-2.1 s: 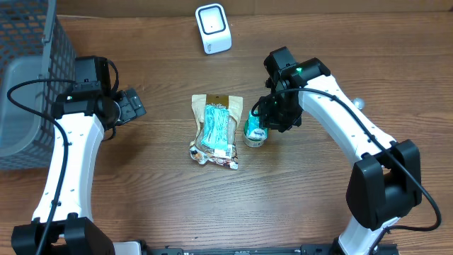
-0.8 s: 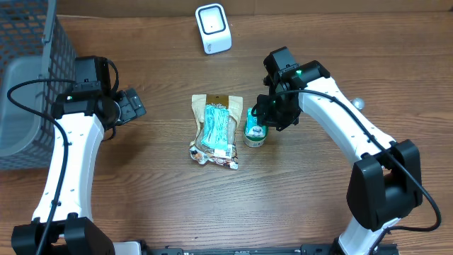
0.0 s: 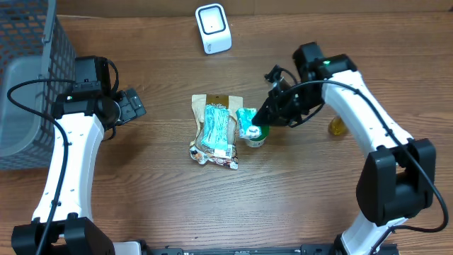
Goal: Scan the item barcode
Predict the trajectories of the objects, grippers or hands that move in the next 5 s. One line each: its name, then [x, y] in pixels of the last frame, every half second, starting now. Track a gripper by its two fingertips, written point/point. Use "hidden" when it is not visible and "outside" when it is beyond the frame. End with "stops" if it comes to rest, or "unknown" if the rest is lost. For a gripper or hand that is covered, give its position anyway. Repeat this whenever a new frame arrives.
teal tissue pack: [248, 123] [252, 123] [243, 120] [246, 120] [265, 112] [277, 119] [285, 124] stops
robot's right gripper: [255, 123]/[255, 123] [258, 123]/[258, 123] [249, 120]/[249, 120] [254, 120]/[254, 120] [276, 112]/[276, 112] [292, 124]/[292, 124] stops

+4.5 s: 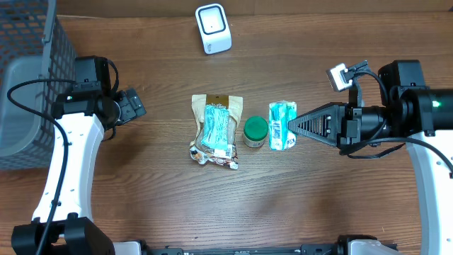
teal tissue pack: [282, 125] [282, 126] [281, 126] [282, 125] [290, 123] [311, 100] [285, 68] [245, 47] [222, 16] hidden hidden
robot's right gripper: [291, 126]/[291, 125] [291, 126]/[291, 126] [291, 126]/[290, 125] [292, 123]/[292, 123] [300, 120]/[300, 120] [317, 102]/[317, 102] [290, 69]/[290, 69] [252, 45]/[252, 44] [231, 20]/[231, 20] [223, 11]/[223, 11] [219, 23]/[219, 23]

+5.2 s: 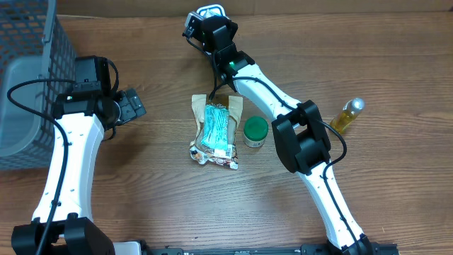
teal tissue pack: hidden hidden hidden hidden [290, 83] [306, 108] [307, 116] [309, 118] [316, 118] stops
robot's right gripper: [219, 21]/[219, 21] [218, 14]/[218, 14] [217, 11]/[217, 10] [247, 1]/[247, 1] [300, 88]/[300, 88] [310, 104]/[311, 104] [302, 108]/[318, 107] [296, 112]/[297, 112] [304, 119]/[306, 119] [299, 115]/[302, 115] [249, 102]/[277, 102]

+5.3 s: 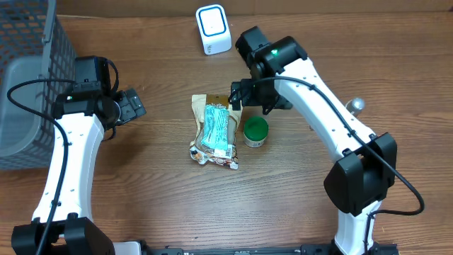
robot's right gripper: [239, 107]/[274, 106] [240, 107]/[276, 107] [240, 108]/[275, 108] [240, 108]/[275, 108] [240, 108]/[275, 108] [241, 114]/[276, 114] [243, 125]/[276, 125] [245, 129]/[274, 128] [251, 128]/[271, 128] [255, 122]/[279, 125] [253, 122]/[286, 126]

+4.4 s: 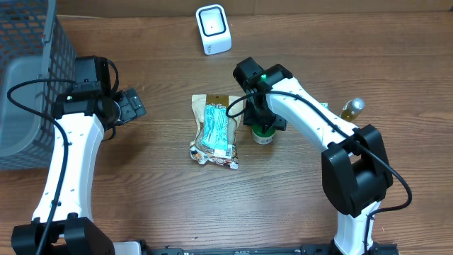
small jar with green lid: [263, 130] [264, 130] [264, 130] [264, 130] [264, 130] [264, 130] [264, 130] [264, 130] [265, 131] [258, 139] [249, 147]
robot's right gripper: [255, 123]/[277, 125] [253, 122]/[286, 126] [252, 124]/[283, 126] [252, 130]/[283, 130] [249, 133]/[278, 132] [251, 133]/[277, 132] [252, 133]/[277, 132] [254, 133]/[276, 132] [256, 135]/[276, 134] [254, 132]/[274, 131] [235, 152]/[255, 156]

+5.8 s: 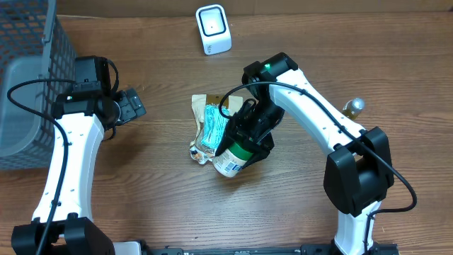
small jar with green lid: [234, 158] [229, 157] [227, 154] [245, 132] [242, 79] hidden [206, 23] [208, 18] [210, 13] [212, 9] [212, 9]
robot's right gripper: [221, 157]/[240, 166] [217, 155]/[236, 166] [215, 153]/[234, 163] [234, 132]/[254, 133] [229, 84]/[251, 81] [216, 46]/[236, 40] [201, 30]/[220, 24] [199, 15]/[217, 10] [208, 13]/[225, 8] stops

